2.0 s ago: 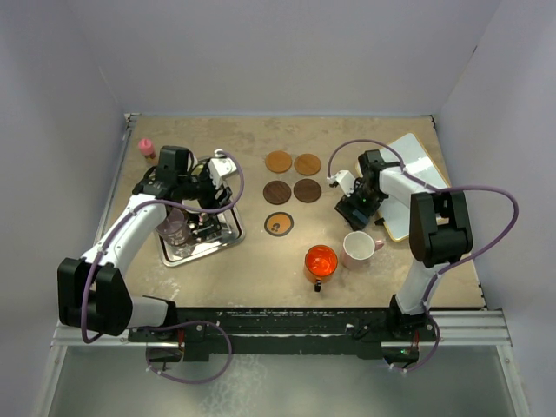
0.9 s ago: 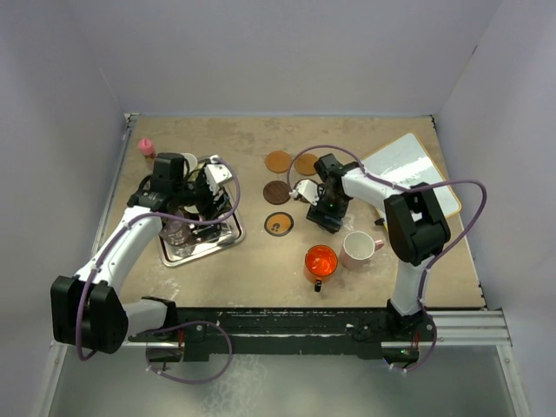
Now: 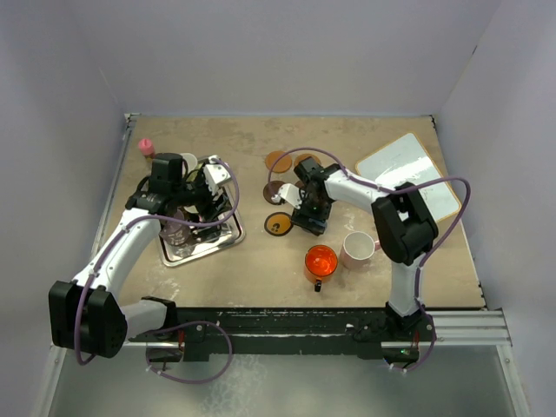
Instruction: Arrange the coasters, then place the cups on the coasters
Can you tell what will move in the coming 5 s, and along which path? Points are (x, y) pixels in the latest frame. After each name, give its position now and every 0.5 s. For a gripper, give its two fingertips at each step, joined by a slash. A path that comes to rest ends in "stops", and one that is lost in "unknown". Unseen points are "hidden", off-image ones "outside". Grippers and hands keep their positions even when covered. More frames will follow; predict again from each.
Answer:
pink mug: (359, 249) (359, 249) (359, 249) (359, 249) (359, 249) (359, 250) (355, 238) (345, 192) (331, 150) (321, 153) (308, 154)
robot's left gripper: (222, 189)/(231, 207) (222, 189)/(231, 207) (213, 181)/(225, 199) (170, 165)/(191, 175) (175, 170)/(195, 180) stops
robot's right gripper: (315, 235)/(320, 215) (314, 237)/(319, 215) (323, 211)/(334, 188) (337, 207)/(356, 187) (358, 240)/(374, 221) (361, 245)/(368, 233) (361, 236)/(362, 235) (353, 178)/(354, 177) (342, 141)/(343, 140) (331, 145)/(332, 144) (318, 146)/(319, 145)

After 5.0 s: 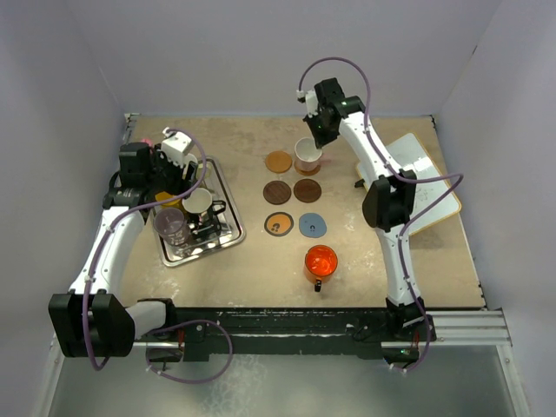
robot's left gripper: (179, 170)/(197, 181) (178, 170)/(197, 180) (179, 171)/(197, 181) (179, 171)/(197, 181) (177, 170)/(196, 181) (164, 167)/(184, 175) (162, 160)/(180, 164) (170, 167)/(180, 169) (176, 166)/(179, 167) (181, 164)/(183, 164) (181, 154)/(182, 154)
robot's right gripper: (318, 146)/(319, 145) (319, 146)/(319, 145) (318, 145)/(319, 145) (318, 144)/(321, 142) (315, 141)/(324, 136) (330, 123)/(348, 111) (350, 172)/(368, 158) (348, 180)/(366, 166) (345, 182)/(362, 168) (335, 180)/(350, 163) (319, 177)/(333, 160)

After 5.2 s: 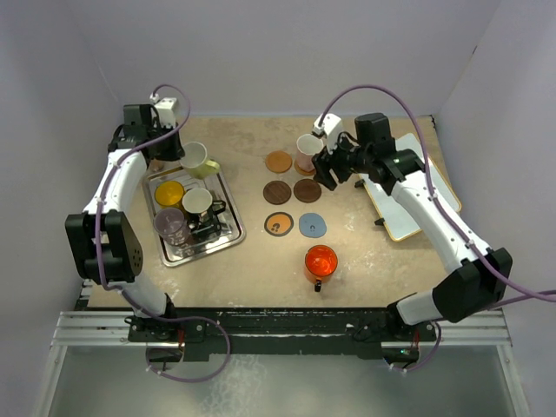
pale yellow-green mug: (198, 161) (235, 165) (263, 168) (265, 171) (265, 171) (277, 174) (299, 176) (303, 172) stops
robot's left gripper: (184, 153)/(185, 153) (232, 150)/(233, 150) (253, 158)/(254, 159) (256, 160)/(257, 160) (255, 159)/(257, 159) (255, 154)/(264, 157) (238, 144)/(260, 153) stops
robot's right gripper: (313, 178)/(326, 161) (280, 184)/(292, 165) (273, 190)/(283, 173) (275, 189)/(282, 178) (279, 183)/(281, 180) (288, 191)/(290, 188) (314, 186)/(317, 183) (312, 180)/(314, 177) (314, 183)/(316, 180) stops

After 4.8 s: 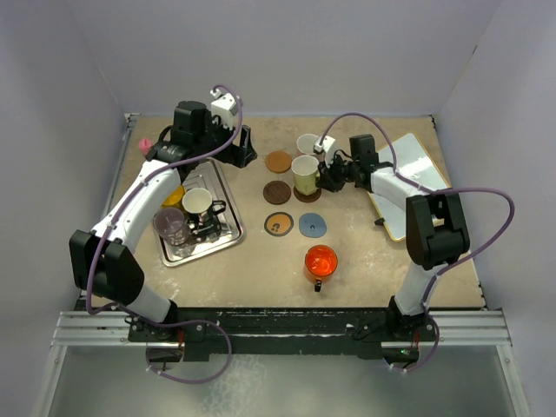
black mug with white interior: (201, 207) (201, 207) (201, 207) (201, 207) (201, 207) (201, 207) (201, 207) (201, 207) (204, 207) (207, 210) (211, 202)
robot's left gripper: (234, 144)/(256, 155) (235, 145)/(257, 155) (236, 145)/(258, 156) (235, 146)/(257, 157) (225, 144)/(249, 157) (195, 157)/(220, 170) (178, 182)/(200, 192) (184, 196)/(196, 201) (189, 200)/(196, 203) (197, 200)/(198, 201) (201, 194)/(203, 195)
robot's right gripper: (316, 184)/(318, 181) (317, 184)/(318, 181) (317, 185)/(320, 180) (319, 186)/(322, 181) (329, 183)/(336, 173) (351, 190)/(361, 178) (357, 215)/(369, 201) (356, 213)/(369, 200) (356, 214)/(369, 200) (352, 215)/(364, 202) (333, 205)/(345, 188)

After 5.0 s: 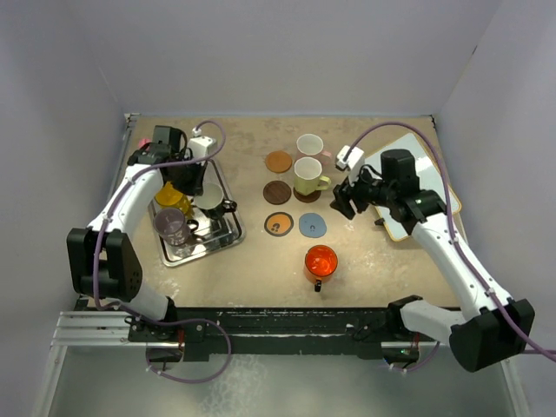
black mug with white interior: (211, 202) (248, 186) (264, 191) (268, 194) (269, 195) (270, 195) (297, 197) (310, 201) (308, 209) stops
robot's left gripper: (202, 192)/(204, 193) (239, 174)/(240, 175) (256, 181)/(258, 182) (261, 184)/(262, 184) (262, 185)/(264, 186) (262, 184)/(265, 185) (250, 165)/(266, 178) (221, 160)/(243, 174) (217, 162)/(239, 175) stops
robot's right gripper: (330, 204)/(341, 187) (297, 212)/(307, 189) (286, 210)/(296, 187) (282, 202)/(288, 187) (282, 202)/(286, 193) (286, 201)/(287, 198) (315, 206)/(316, 203) (325, 216)/(327, 213) (319, 216)/(321, 213) stops

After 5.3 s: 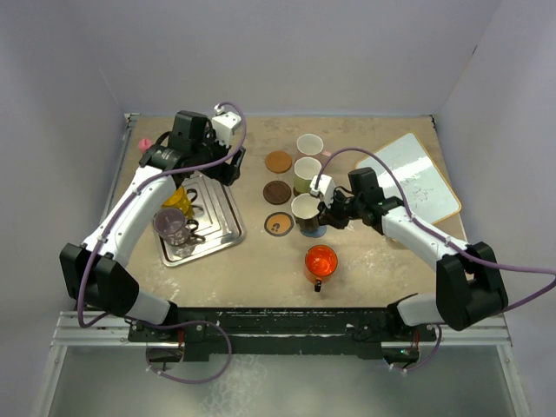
orange mug with black handle: (321, 264) (321, 264) (321, 264) (321, 264) (320, 266) (317, 271) (305, 270) (297, 269) (300, 269) (296, 259) (287, 247)
robot's left gripper: (217, 161)/(239, 175) (216, 161)/(239, 174) (215, 160)/(238, 174) (212, 158)/(235, 176) (210, 156)/(234, 174) (207, 158)/(231, 176) (200, 160)/(226, 178) (199, 160)/(225, 179) (199, 162)/(225, 181) (196, 162)/(223, 180) (186, 161)/(215, 175)
robot's right gripper: (320, 220)/(321, 216) (323, 220)/(326, 214) (331, 215)/(337, 203) (332, 247)/(340, 231) (329, 258)/(332, 248) (313, 256)/(313, 254) (292, 253)/(292, 246) (303, 259)/(305, 247) (305, 263)/(306, 257) (297, 248)/(297, 246) (281, 218)/(281, 217)

